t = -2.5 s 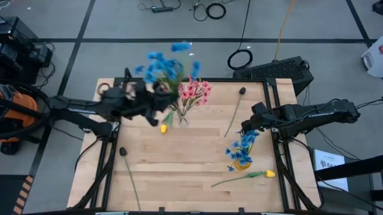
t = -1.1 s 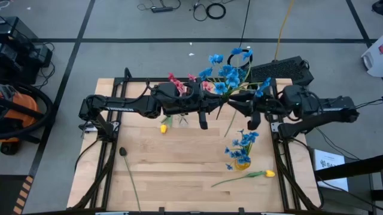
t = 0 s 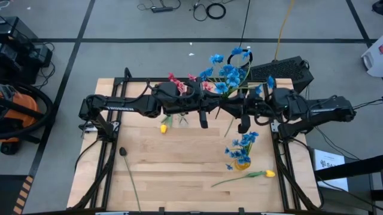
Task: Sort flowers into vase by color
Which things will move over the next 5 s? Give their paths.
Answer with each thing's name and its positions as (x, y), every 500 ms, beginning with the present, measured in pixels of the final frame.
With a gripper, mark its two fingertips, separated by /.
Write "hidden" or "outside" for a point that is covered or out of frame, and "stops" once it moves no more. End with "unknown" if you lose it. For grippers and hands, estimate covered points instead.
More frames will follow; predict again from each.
large blue flower bunch: (233, 78) (249, 76) (264, 74) (278, 77) (287, 99) (295, 120) (286, 133) (273, 144) (265, 148) (260, 149) (254, 150)
robot's left gripper: (228, 96)/(228, 98) (227, 97)/(228, 99) (222, 96)/(223, 102) (210, 98)/(210, 104) (210, 108)/(210, 114) (203, 125)/(202, 131) (201, 148)/(201, 154) (199, 154)/(199, 160) stops
robot's right gripper: (219, 103)/(219, 101) (218, 103)/(218, 102) (231, 95)/(231, 95) (250, 101)/(250, 101) (258, 115)/(258, 115) (267, 138)/(267, 138) (260, 158)/(260, 158) (253, 164)/(253, 164) (251, 156)/(251, 155) (248, 152)/(248, 152) (245, 155)/(245, 155)

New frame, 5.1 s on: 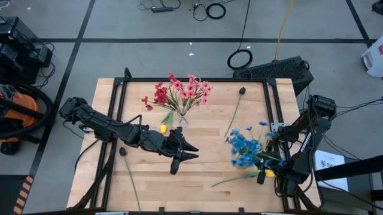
black tulip: (130, 176) (130, 176) (130, 176) (130, 176) (130, 176) (130, 176) (130, 175) (130, 173) (142, 164) (163, 150) (182, 141)
robot's left gripper: (199, 151)/(199, 156) (199, 149)/(199, 155) (198, 149)/(198, 154) (188, 144)/(190, 148) (152, 146)/(156, 148) (133, 163)/(138, 164) (126, 168)/(130, 169) (125, 165)/(129, 166) (134, 165)/(134, 165) (163, 131)/(163, 131) (186, 141)/(186, 142)
robot's right gripper: (245, 156)/(245, 155) (247, 162)/(248, 156) (255, 167)/(256, 160) (270, 166)/(272, 163) (273, 160)/(274, 160) (272, 163)/(272, 163) (270, 167)/(270, 167) (269, 170)/(269, 170) (269, 170)/(269, 170) (264, 167)/(264, 167) (261, 166)/(261, 166)

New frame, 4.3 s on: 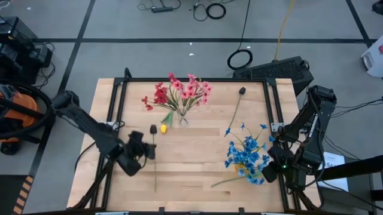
large blue flower bunch: (250, 155) (250, 155) (250, 155) (250, 155) (251, 154) (252, 153) (252, 152) (252, 150) stops
small blue flower bunch: (242, 153) (242, 153) (242, 153) (242, 153) (245, 153) (247, 152) (250, 153) (249, 151) stops
black tulip: (155, 155) (174, 141) (196, 150) (217, 161) (231, 159) (233, 160) (239, 163) (240, 164) stops
robot's left gripper: (156, 146)/(157, 146) (177, 134)/(176, 134) (193, 144)/(193, 145) (219, 162)/(219, 162) (235, 159)/(235, 159) (236, 161)/(236, 161) (242, 163)/(242, 163) (244, 161)/(244, 162) (246, 164)/(246, 165) stops
robot's right gripper: (266, 168)/(266, 168) (262, 166)/(262, 166) (260, 166)/(260, 166) (260, 166)/(260, 166) (260, 166)/(260, 166) stops

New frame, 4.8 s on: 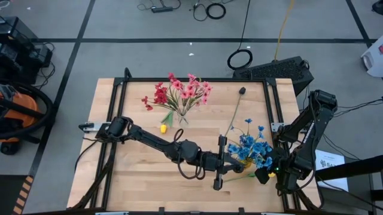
large blue flower bunch: (252, 148) (253, 147) (254, 146) (255, 146) (256, 146) (256, 146) (256, 146) (259, 142) (263, 138) (266, 135) (267, 133)
small blue flower bunch: (248, 150) (249, 149) (249, 148) (250, 148) (251, 148) (251, 148) (252, 147) (253, 143) (255, 140) (257, 138) (259, 137)
yellow glass vase: (245, 162) (245, 161) (246, 160) (246, 159) (246, 159) (247, 159) (247, 159) (250, 156) (252, 153) stops
black tulip: (240, 167) (243, 165) (246, 163) (248, 161) (248, 158) (248, 157) (248, 158) (250, 159) (252, 156) (252, 153) (253, 151)
robot's left gripper: (245, 167)/(245, 168) (246, 167)/(246, 168) (246, 166)/(246, 166) (251, 157)/(251, 158) (252, 157)/(252, 157) (252, 157)/(252, 158) (254, 159)/(254, 159) (253, 159)/(253, 160) (254, 153)/(254, 154) (254, 150)/(254, 151) (254, 150)/(254, 151)
robot's right gripper: (257, 164)/(257, 164) (257, 164)/(257, 164) (257, 164)/(257, 164) (256, 163)/(256, 163) (255, 162)/(255, 162) (255, 163)/(255, 163) (255, 163)/(255, 163) (255, 163)/(255, 163) (256, 164)/(256, 164) (272, 157)/(272, 157) (269, 157)/(269, 157)

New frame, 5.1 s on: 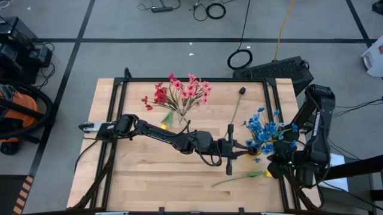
large blue flower bunch: (267, 133) (265, 132) (263, 131) (262, 130) (259, 129) (256, 129) (254, 130) stops
small blue flower bunch: (259, 137) (257, 136) (255, 135) (254, 134) (250, 134) (247, 133) (245, 132) stops
yellow glass vase: (254, 151) (253, 151) (252, 150) (252, 150) (248, 149) (244, 149) (241, 149) stops
black tulip: (253, 151) (253, 151) (253, 150) (252, 150) (252, 149) (251, 147) (249, 144) (247, 142) (247, 146) (247, 152) (247, 152)
robot's left gripper: (254, 150)/(254, 151) (254, 150)/(254, 151) (254, 150)/(254, 150) (254, 149)/(254, 150) (254, 149)/(254, 150) (255, 145)/(255, 146) (253, 147)/(253, 148) (248, 144)/(248, 144) (247, 144)/(247, 149) (242, 144)/(243, 150) (225, 151)/(226, 157)
robot's right gripper: (267, 158)/(267, 158) (259, 155)/(261, 152) (257, 151)/(260, 146) (254, 147)/(257, 142) (251, 145)/(254, 140) (246, 149)/(249, 144) (245, 150)/(248, 145) (244, 152)/(247, 147) (244, 152)/(247, 147) (250, 156)/(252, 151) (258, 165)/(260, 161)

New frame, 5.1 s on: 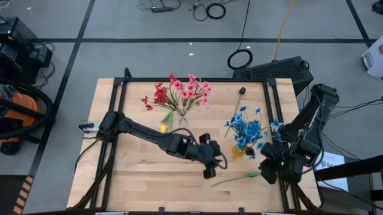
yellow tulip: (247, 177) (247, 177) (247, 177) (247, 177) (247, 177) (247, 177) (247, 177) (242, 180) (236, 183) (223, 180) (207, 173)
robot's left gripper: (221, 154)/(222, 160) (206, 156)/(207, 158) (184, 152)/(184, 153) (177, 157)/(177, 157) (178, 157)/(178, 157) (178, 155)/(178, 155) (179, 155)/(179, 155) (182, 155)/(182, 155) (184, 155)/(184, 155) (185, 154)/(185, 155) (181, 155)/(179, 161)
robot's right gripper: (259, 168)/(260, 165) (258, 182)/(258, 181) (246, 182)/(246, 182) (236, 184)/(236, 184) (237, 184)/(237, 184) (239, 181)/(239, 181) (239, 181)/(241, 178) (246, 179)/(247, 175) (247, 180)/(248, 179) (224, 183)/(224, 182) (209, 174)/(209, 174)

